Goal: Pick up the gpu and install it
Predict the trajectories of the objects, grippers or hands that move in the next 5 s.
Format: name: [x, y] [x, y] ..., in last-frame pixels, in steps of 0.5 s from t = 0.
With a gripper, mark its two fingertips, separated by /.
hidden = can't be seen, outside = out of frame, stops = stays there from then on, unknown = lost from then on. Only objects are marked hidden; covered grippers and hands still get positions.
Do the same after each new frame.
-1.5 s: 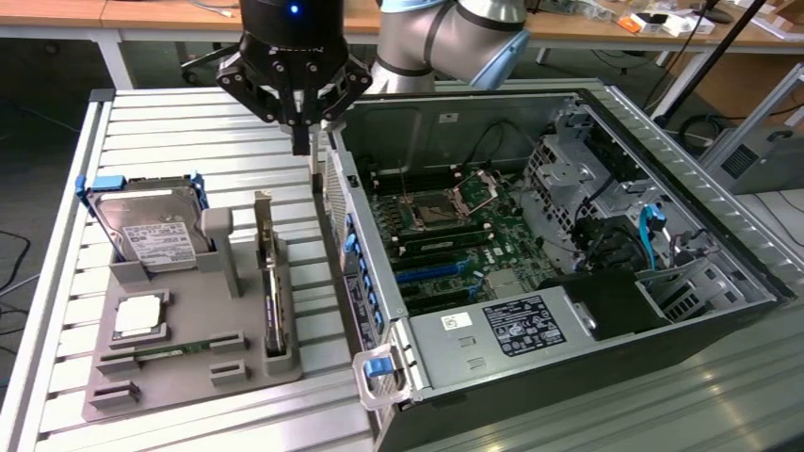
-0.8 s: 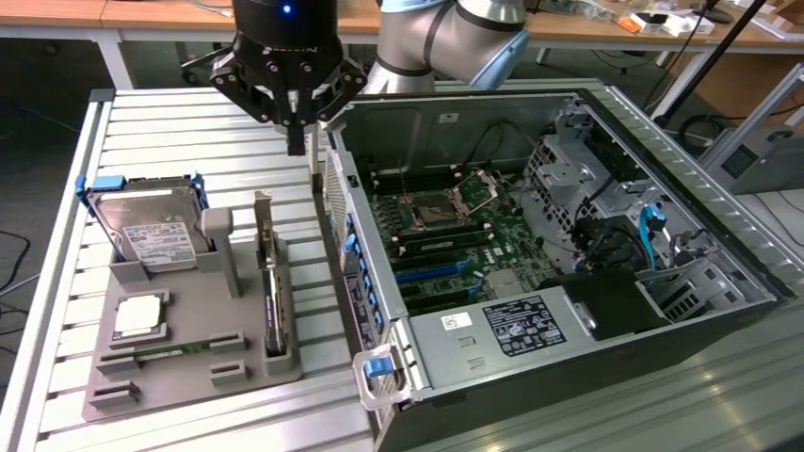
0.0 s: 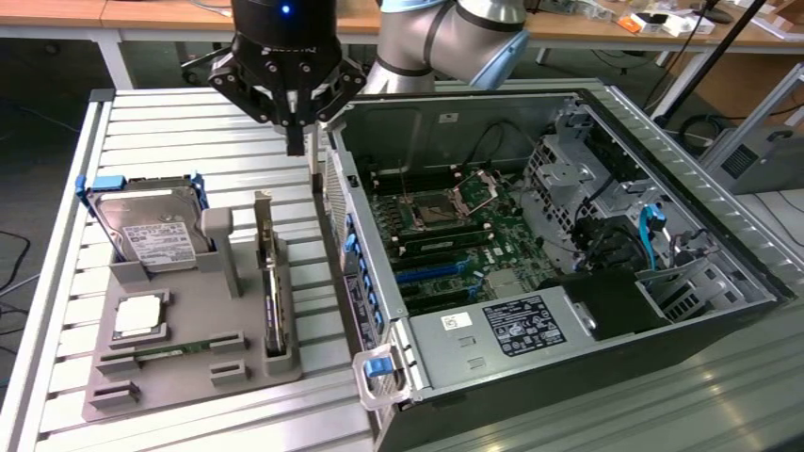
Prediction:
gripper: [296, 148]/[295, 148] [293, 150]/[292, 150] [290, 152]/[289, 152] [290, 158]/[289, 158] [290, 162]/[289, 162] [290, 164]/[289, 165] [290, 167]/[289, 167] [290, 169]/[289, 169] [289, 171]/[289, 171] stops

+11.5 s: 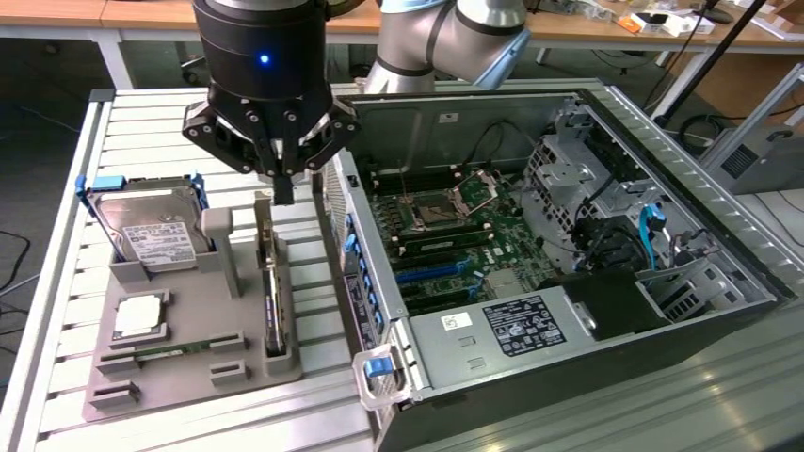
gripper: [286, 196]/[285, 196] [276, 199]/[276, 199] [266, 201]/[265, 201] [255, 204]/[254, 204] [244, 207]/[243, 207] [235, 210]/[234, 210] [234, 217]/[233, 217] stops

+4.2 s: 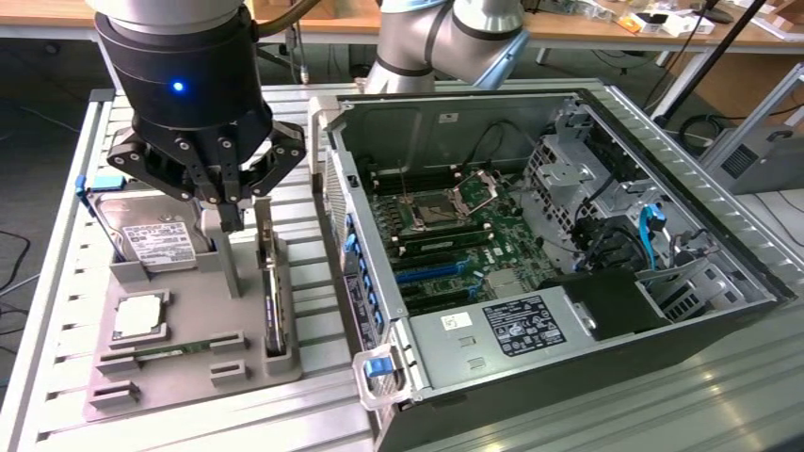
gripper: [234, 222]/[234, 222] [234, 222]/[234, 222] [245, 221]/[223, 223] [254, 220]/[213, 223] [255, 222]/[215, 225] [257, 224]/[217, 227] [258, 226]/[219, 229] [259, 229]/[220, 232] stops

